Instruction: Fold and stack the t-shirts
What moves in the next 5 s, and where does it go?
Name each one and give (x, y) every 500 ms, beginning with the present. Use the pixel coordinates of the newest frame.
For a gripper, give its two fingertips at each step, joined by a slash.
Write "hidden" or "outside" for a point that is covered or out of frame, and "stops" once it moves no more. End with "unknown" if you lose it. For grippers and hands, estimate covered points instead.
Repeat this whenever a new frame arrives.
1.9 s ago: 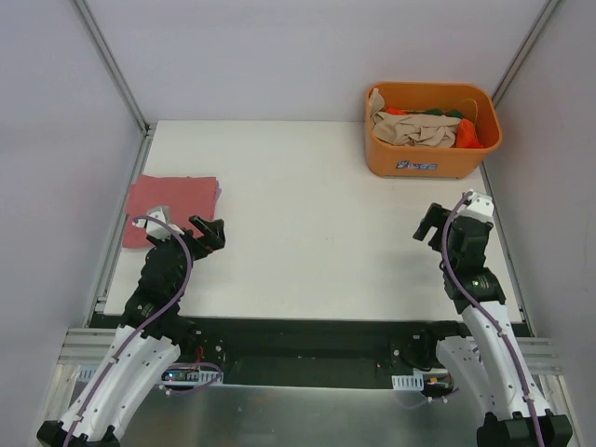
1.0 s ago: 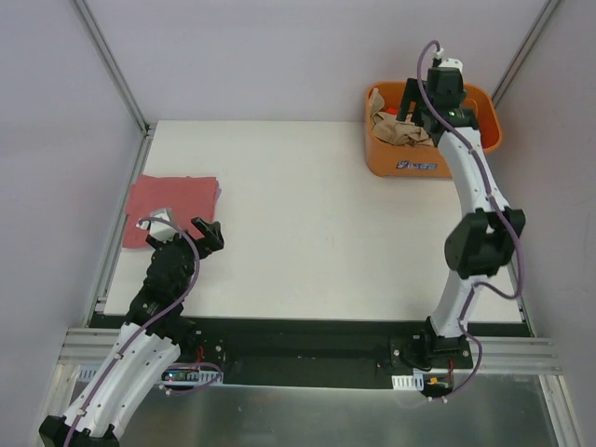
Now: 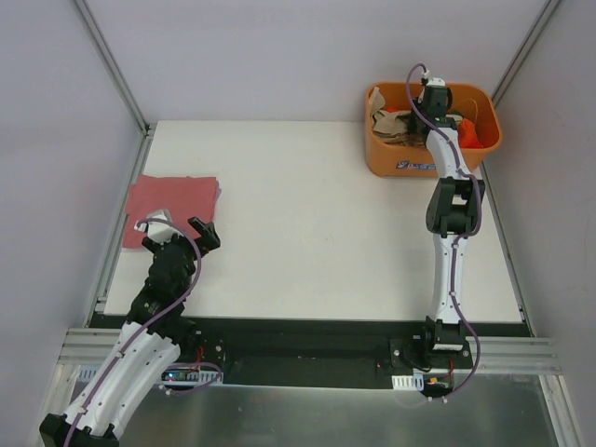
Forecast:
beige t-shirt: (413, 128) (384, 116) (356, 104) (325, 125) (327, 244) (332, 262) (332, 262) (332, 262) (331, 260) (317, 258) (310, 230)
robot's left gripper: (179, 233)/(211, 221) (178, 234)/(209, 222) (178, 234)/(209, 222) (186, 234)/(215, 224) (193, 244)/(219, 231) (240, 269)/(264, 262) (266, 279)/(276, 275) (277, 280)/(279, 279) (271, 266)/(272, 266) (248, 242)/(249, 242) (232, 189)/(233, 188)
robot's right gripper: (413, 124)/(415, 125) (422, 102)/(423, 102) (436, 36)/(437, 36) (384, 47)/(385, 47) (394, 223)/(424, 232) (358, 217)/(389, 219) (295, 227)/(323, 220) (302, 227)/(324, 223) (328, 219)/(328, 219) (379, 223)/(379, 223) (413, 177)/(413, 177)

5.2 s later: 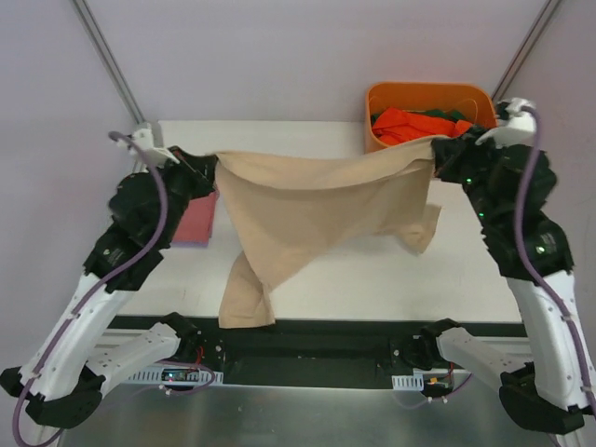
beige t-shirt: (312, 210) (346, 186) (300, 196) (276, 117) (298, 157) (317, 200) (329, 209) (340, 218) (351, 217) stops
robot's left gripper: (213, 155)/(214, 155) (138, 116)/(139, 117) (177, 24)/(179, 24) (125, 2)/(126, 2) (283, 243)/(283, 244) (356, 299)/(357, 299) (369, 276)/(397, 294) (232, 237)/(264, 232) (222, 248)/(254, 240) (229, 251)/(261, 243) (224, 248)/(253, 236)
robot's right gripper: (438, 141)/(438, 141) (546, 135)/(547, 135) (433, 71)/(433, 71) (414, 33)/(414, 33) (410, 179)/(411, 179) (447, 206)/(448, 206) (448, 205)/(481, 219) (353, 256)/(383, 257) (373, 254)/(401, 263) (418, 217)/(445, 231) (341, 251)/(369, 250)

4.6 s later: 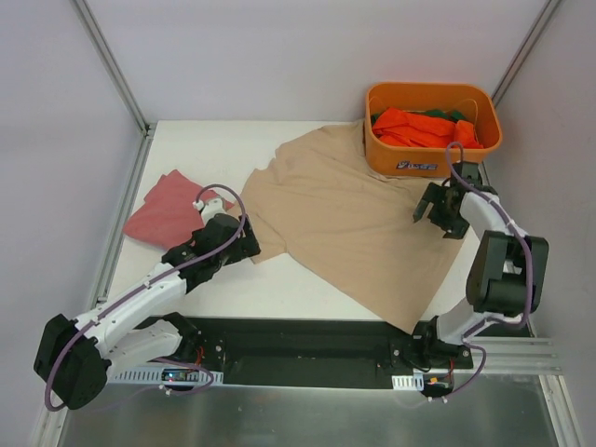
beige t-shirt: (355, 218) (355, 217) (356, 216) (356, 215) (356, 215) (356, 215) (355, 215) (354, 216) (353, 218) (346, 223) (331, 225)
folded pinkish-red t-shirt: (176, 216) (172, 209) (168, 203) (163, 196) stops
robot's left gripper: (225, 250)/(256, 242) (223, 249)/(252, 236) (208, 239)/(233, 221) (201, 206)/(222, 186) (232, 229)/(254, 216) (256, 242)/(261, 240) (235, 263)/(236, 263) (219, 276)/(244, 263) (273, 182)/(302, 177) (251, 226)/(279, 218) (243, 241)/(269, 229)
robot's right gripper: (416, 220)/(443, 234) (338, 256)/(366, 256) (360, 255)/(389, 261) (374, 252)/(402, 260) (385, 240)/(415, 249) (409, 257)/(439, 272) (397, 275)/(427, 289) (390, 255)/(421, 266) (401, 253)/(431, 267) (393, 236)/(421, 246) (384, 216)/(413, 221)

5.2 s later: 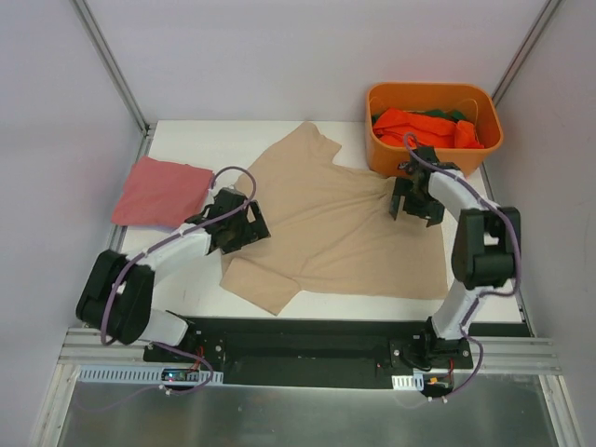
beige t-shirt: (327, 226) (325, 226) (325, 226) (325, 226) (325, 227) (325, 227) (327, 229) (338, 239) (341, 240) (344, 229) (346, 224)
robot's left gripper: (241, 245)/(269, 233) (219, 291)/(241, 278) (233, 288)/(242, 281) (246, 288)/(247, 287) (250, 301)/(250, 301) (249, 295)/(249, 295) (245, 294)/(246, 294) (242, 304)/(243, 303) (250, 281)/(250, 281) (259, 235)/(260, 235) (275, 207)/(276, 207)
robot's right gripper: (397, 218)/(427, 224) (412, 255)/(441, 273) (412, 255)/(439, 274) (413, 257)/(439, 277) (416, 281)/(438, 306) (425, 284)/(428, 289) (429, 288)/(429, 288) (441, 301)/(441, 301) (436, 306)/(436, 306) (441, 289)/(441, 289) (445, 272)/(445, 272)

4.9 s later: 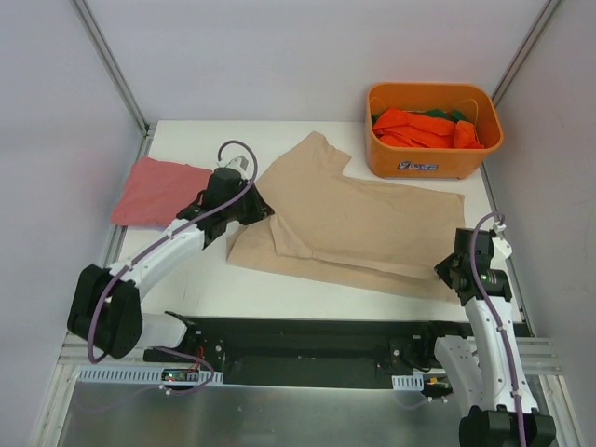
beige t-shirt: (346, 224) (346, 224) (346, 224) (333, 231) (323, 236) stops
robot's left gripper: (273, 210)/(273, 210) (278, 198)/(288, 196) (261, 215)/(286, 206) (255, 253)/(278, 242) (238, 272)/(261, 261) (263, 275)/(283, 270) (274, 273)/(280, 272) (286, 254)/(287, 254) (272, 262)/(280, 261) (273, 269)/(277, 268) (281, 261)/(282, 261)
robot's right gripper: (445, 272)/(445, 272) (449, 266)/(453, 270) (415, 245)/(437, 266) (400, 256)/(422, 275) (396, 257)/(419, 274) (398, 261)/(421, 277) stops

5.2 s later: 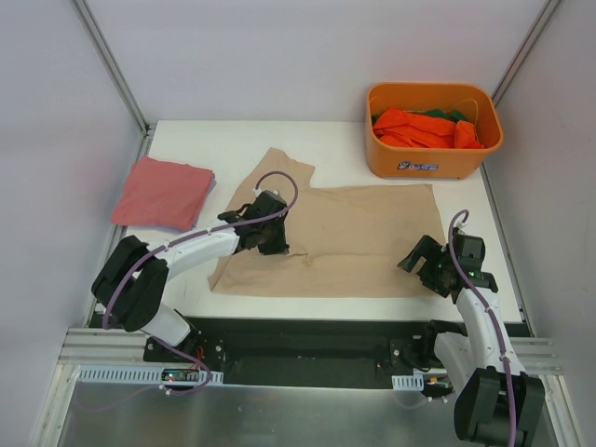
beige t-shirt: (324, 235) (325, 234) (325, 233) (325, 233) (323, 234) (318, 237) (314, 240) (311, 248) (307, 256) stops
robot's left gripper: (288, 250)/(288, 250) (299, 225)/(300, 225) (300, 220)/(327, 227) (269, 232)/(299, 235) (246, 259)/(275, 251) (239, 266)/(267, 255) (238, 270)/(265, 258) (236, 283)/(261, 269) (230, 288)/(255, 273) (225, 271)/(255, 259) (227, 256)/(256, 244)
robot's right gripper: (399, 265)/(423, 281) (400, 265)/(425, 281) (401, 264)/(425, 280) (402, 257)/(427, 271) (411, 252)/(436, 270) (420, 230)/(446, 247) (389, 264)/(417, 277) (394, 278)/(419, 295) (394, 282)/(419, 301) (394, 272)/(421, 289) (397, 264)/(423, 281)

